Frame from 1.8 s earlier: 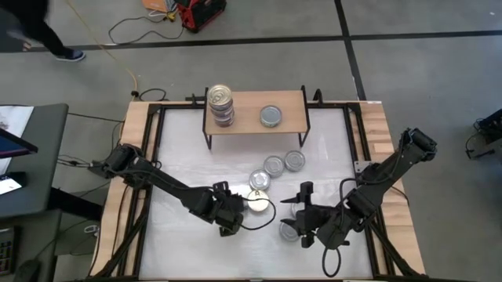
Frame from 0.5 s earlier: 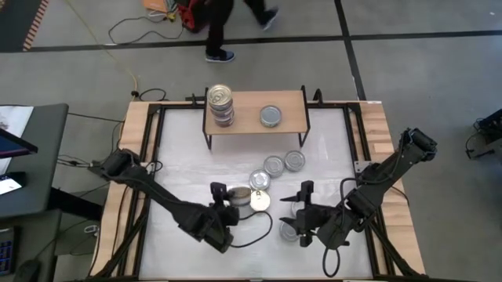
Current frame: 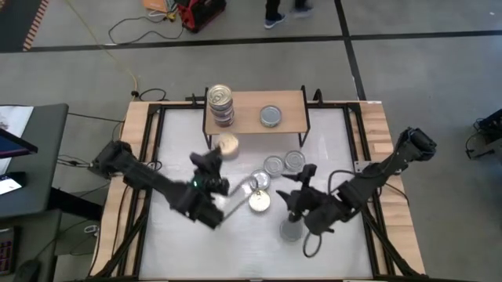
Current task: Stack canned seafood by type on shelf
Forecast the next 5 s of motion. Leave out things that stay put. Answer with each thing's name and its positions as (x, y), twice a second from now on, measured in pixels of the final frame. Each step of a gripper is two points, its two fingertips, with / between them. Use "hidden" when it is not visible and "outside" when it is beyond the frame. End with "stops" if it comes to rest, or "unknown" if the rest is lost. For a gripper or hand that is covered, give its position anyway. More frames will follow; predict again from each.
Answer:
gold-lidded seafood can: (227, 146) (193, 107) (210, 98) (215, 93) (217, 90) stops
robot's left gripper: (219, 147)/(222, 154) (186, 106)/(191, 115) (205, 95)/(205, 105) (208, 85)/(206, 95) (215, 82)/(212, 91) (214, 82)/(211, 93) (213, 86)/(209, 97) (215, 89)/(212, 100) stops
robot's right gripper: (277, 190)/(282, 173) (273, 165)/(277, 148) (284, 145)/(290, 129) (285, 133)/(292, 116) (279, 134)/(286, 118) stops

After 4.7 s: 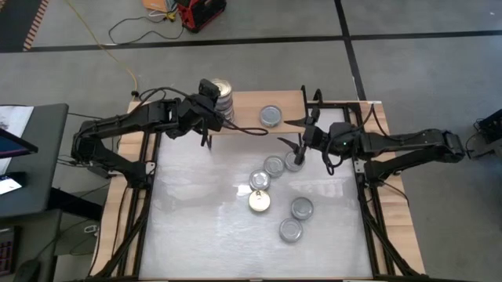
robot's left gripper: (219, 91)/(215, 102) (218, 90)/(214, 101) (212, 87)/(208, 98) (211, 90)/(205, 100) (214, 91)/(208, 101) (217, 92)/(211, 102) (215, 92)/(209, 102) (217, 96)/(210, 105) (213, 89)/(208, 99) (217, 98)/(215, 109) (226, 135)/(227, 150)
robot's right gripper: (278, 137)/(284, 120) (278, 137)/(284, 120) (278, 137)/(284, 120) (278, 137)/(284, 120) (277, 138)/(284, 121) (277, 138)/(284, 121) (277, 138)/(284, 121) (277, 138)/(284, 121) (277, 138)/(284, 121) (280, 140)/(285, 123) (284, 156)/(288, 138)

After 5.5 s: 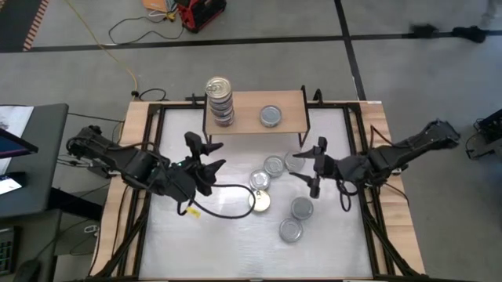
robot's left gripper: (223, 144)/(225, 158) (233, 168)/(234, 183) (248, 192)/(245, 206) (262, 194)/(260, 206) (258, 188)/(258, 200) (248, 184)/(252, 193) (247, 188)/(251, 195) (247, 187)/(252, 193) stops
robot's right gripper: (289, 172)/(293, 154) (291, 178)/(294, 161) (293, 187)/(295, 169) (296, 188)/(298, 171) (299, 190)/(301, 173) (291, 181)/(295, 165) (291, 181)/(294, 165) (290, 182)/(293, 165) (291, 186)/(293, 168) stops

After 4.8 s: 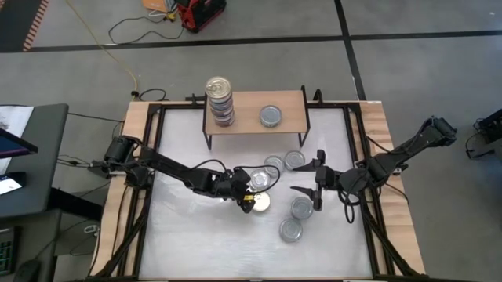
gold-lidded can with pink label: (260, 201) (262, 203) (262, 203) (258, 204) (252, 198) (246, 199) (247, 198) (248, 197) (247, 197) hidden hidden
robot's left gripper: (250, 187)/(255, 193) (251, 192)/(256, 198) (252, 197)/(253, 199) (248, 197)/(248, 197) (246, 191)/(246, 191) (247, 179)/(247, 179) (249, 184)/(250, 191) (251, 189)/(255, 206) (245, 189)/(250, 205) (244, 191)/(248, 203) (245, 192)/(248, 201)
robot's right gripper: (291, 187)/(293, 169) (291, 187)/(293, 169) (291, 187)/(293, 169) (291, 190)/(292, 172) (269, 213)/(267, 195) (263, 210)/(262, 193) (279, 198)/(279, 179) (288, 189)/(291, 171) (289, 193)/(292, 175) stops

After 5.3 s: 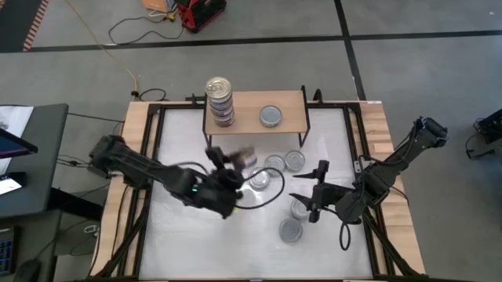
gold-lidded can with pink label: (244, 158) (238, 136) (232, 114) (225, 93) (213, 73) (201, 54) (210, 75) (215, 85) stops
robot's left gripper: (240, 153)/(244, 163) (220, 114)/(223, 123) (220, 98)/(221, 106) (221, 85)/(221, 93) (199, 55)/(204, 66) (196, 49)/(202, 60) (211, 72)/(212, 83) (210, 76)/(209, 86) (213, 80)/(212, 92) (212, 81)/(211, 92) (212, 83)/(210, 95)
robot's right gripper: (290, 193)/(293, 175) (288, 186)/(292, 169) (289, 166)/(295, 149) (294, 153)/(302, 136) (292, 149)/(300, 133) (290, 149)/(297, 133) stops

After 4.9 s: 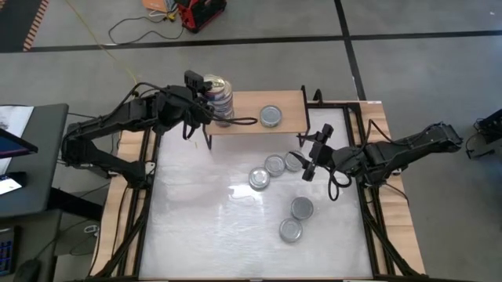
robot's left gripper: (212, 83)/(210, 95) (212, 83)/(211, 96) (215, 85)/(212, 97) (213, 85)/(211, 97) (213, 85)/(211, 97) (211, 85)/(210, 98) (210, 85)/(210, 98) (226, 108)/(225, 121) (249, 168)/(248, 181) (265, 174)/(266, 185) (256, 167)/(259, 174)
robot's right gripper: (290, 151)/(297, 135) (289, 151)/(297, 135) (289, 151)/(297, 134) (289, 151)/(297, 134) (289, 151)/(297, 134) (289, 151)/(296, 134) (289, 151)/(296, 134) (290, 153)/(297, 136) (293, 174)/(298, 158) (306, 190)/(310, 173) (310, 197)/(313, 180)

